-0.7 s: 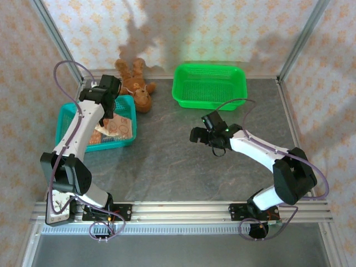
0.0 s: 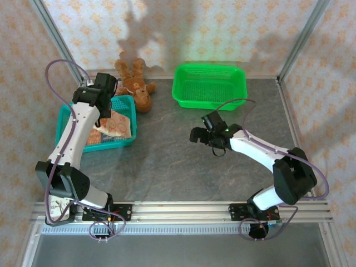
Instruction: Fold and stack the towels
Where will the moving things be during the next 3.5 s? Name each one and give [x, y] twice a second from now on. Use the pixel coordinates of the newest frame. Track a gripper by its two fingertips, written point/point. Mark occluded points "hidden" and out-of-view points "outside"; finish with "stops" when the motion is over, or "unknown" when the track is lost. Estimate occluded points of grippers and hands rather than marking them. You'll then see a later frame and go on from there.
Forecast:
teal plastic basket: [96, 123] [96, 123] [96, 123] [96, 123] [96, 123] [96, 123] [96, 117] [95, 115]
robot's left gripper: [91, 113]/[91, 113] [91, 115]/[92, 115] [92, 119]/[92, 119] [81, 118]/[98, 122] [83, 126]/[107, 121] [87, 150]/[108, 142] [97, 127]/[117, 121] [100, 120]/[120, 115]
robot's right gripper: [194, 137]/[213, 141] [193, 137]/[212, 141] [194, 138]/[213, 141] [196, 135]/[215, 139] [212, 124]/[233, 129] [241, 132]/[262, 137] [244, 127]/[263, 133] [242, 122]/[261, 127]

